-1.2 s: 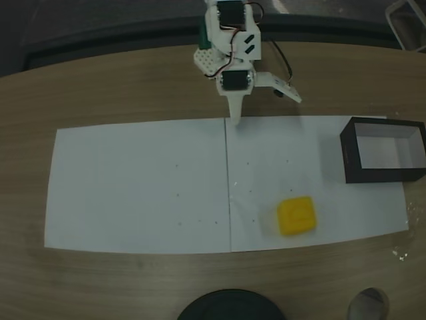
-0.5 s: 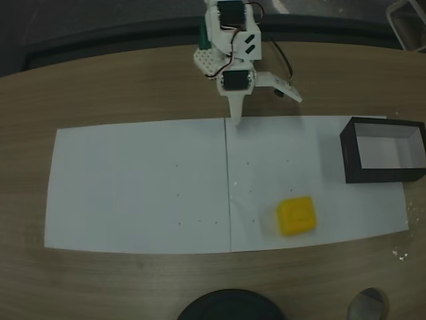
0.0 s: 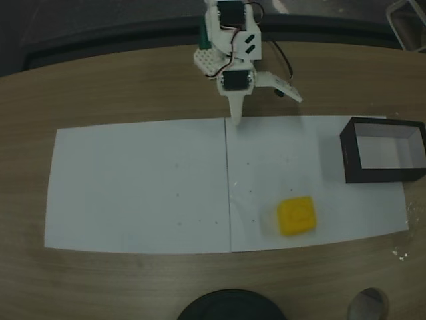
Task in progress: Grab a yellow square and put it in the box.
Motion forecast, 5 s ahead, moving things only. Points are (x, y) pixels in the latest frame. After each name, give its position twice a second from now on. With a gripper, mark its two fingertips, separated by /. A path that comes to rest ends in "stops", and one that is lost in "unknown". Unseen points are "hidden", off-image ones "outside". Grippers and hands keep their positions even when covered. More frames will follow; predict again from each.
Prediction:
yellow square block: (296, 215) (296, 215) (296, 215) (296, 215) (296, 215) (304, 206) (345, 158) (386, 110) (401, 95) (404, 115) (410, 125)
white robot gripper: (236, 123)/(236, 125) (249, 107)/(252, 103) (278, 107)/(294, 111) (292, 156)/(318, 189) (292, 182)/(312, 209) (299, 194)/(315, 214) (333, 145)/(357, 159) (368, 96)/(398, 104) (385, 83)/(414, 88) (392, 102)/(417, 108) (401, 103)/(421, 108)

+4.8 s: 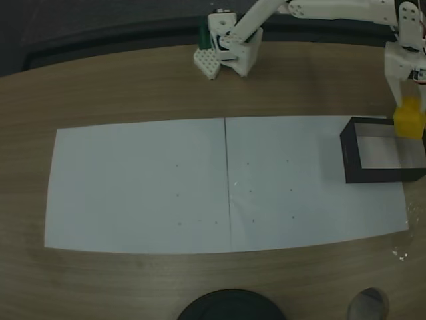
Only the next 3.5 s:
yellow square block: (410, 119) (410, 133) (410, 146) (409, 154) stops
white robot gripper: (400, 106)/(423, 112) (402, 98)/(419, 101) (404, 90)/(415, 91) (359, 53)/(367, 53) (268, 41)/(271, 41) (241, 70)/(242, 68) (245, 107)/(246, 109) (243, 124)/(244, 127)

